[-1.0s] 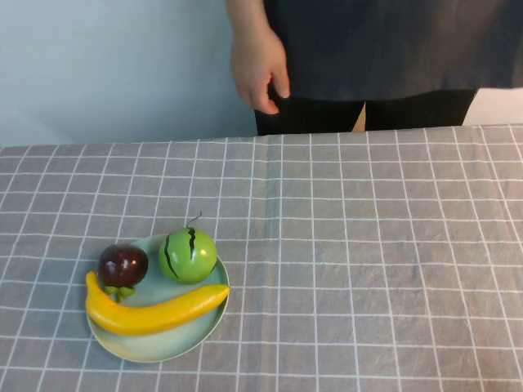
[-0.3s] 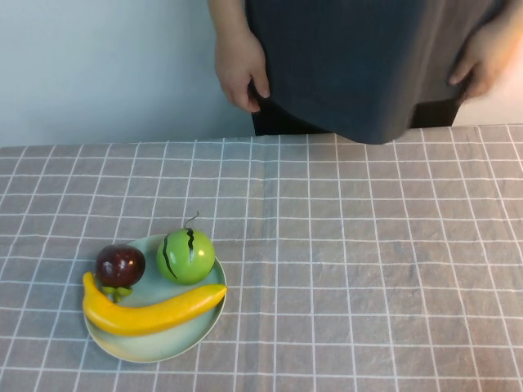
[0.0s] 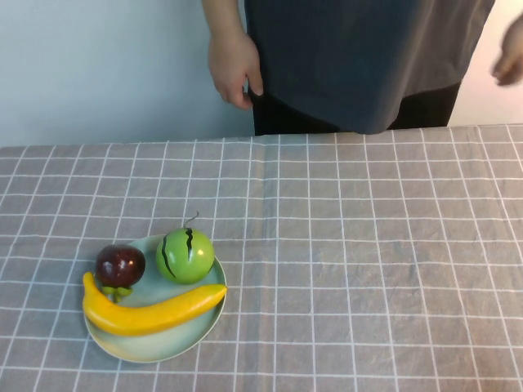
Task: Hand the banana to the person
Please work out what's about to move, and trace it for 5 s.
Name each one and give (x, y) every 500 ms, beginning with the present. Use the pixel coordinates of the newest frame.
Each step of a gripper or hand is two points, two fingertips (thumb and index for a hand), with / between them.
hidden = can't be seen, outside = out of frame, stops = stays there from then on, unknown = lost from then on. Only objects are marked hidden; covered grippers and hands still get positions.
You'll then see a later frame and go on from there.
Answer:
yellow banana: (148, 316) (148, 316) (148, 316) (148, 316) (148, 316) (148, 316) (148, 316) (147, 313) (131, 315) (93, 299) (97, 224)
human hand on the left: (259, 92)/(248, 107) (301, 105)/(291, 121) (259, 106)/(248, 120) (284, 107)/(275, 123) (275, 103)/(264, 118) (278, 101)/(267, 117) (281, 100)/(271, 117) (283, 102)/(273, 118) (289, 113)/(281, 129) (242, 143)/(261, 175) (164, 169)/(220, 226)
human hand on the right: (495, 74)/(500, 83) (455, 90)/(459, 106) (492, 100)/(495, 113) (474, 93)/(478, 109) (473, 91)/(478, 107) (476, 91)/(480, 105) (478, 91)/(481, 106) (479, 90)/(482, 104) (483, 85)/(486, 98) (490, 79)/(493, 92) (498, 77)/(500, 90)
robot's left gripper: outside outside outside (23, 331)/(23, 331) (126, 297)/(126, 297) (170, 295)/(171, 334) (173, 290)/(170, 332) (172, 299)/(170, 337) (153, 308)/(153, 330) (103, 279)/(106, 310) (80, 242)/(86, 275)

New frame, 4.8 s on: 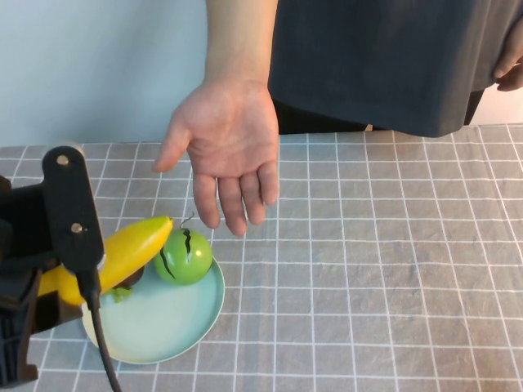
yellow banana: (67, 276) (142, 147) (195, 124) (244, 127) (251, 136) (259, 145) (260, 151) (260, 153) (260, 156) (245, 180) (226, 209)
human hand on the left: (158, 168)/(212, 226) (173, 170)/(232, 226) (181, 162)/(242, 211) (188, 152)/(250, 193) (216, 146)/(257, 197) (244, 139)/(265, 201) (259, 146)/(253, 190) (276, 153)/(253, 184) (278, 160)/(256, 186) (268, 176)/(240, 202) (257, 194)/(219, 220)
robot's left gripper: (71, 261)/(76, 294) (134, 139)/(140, 170) (268, 126)/(268, 155) (273, 121)/(274, 160) (218, 36)/(248, 110) (77, 120)/(78, 120) (17, 353)/(17, 353) (17, 329)/(17, 329) outside outside outside

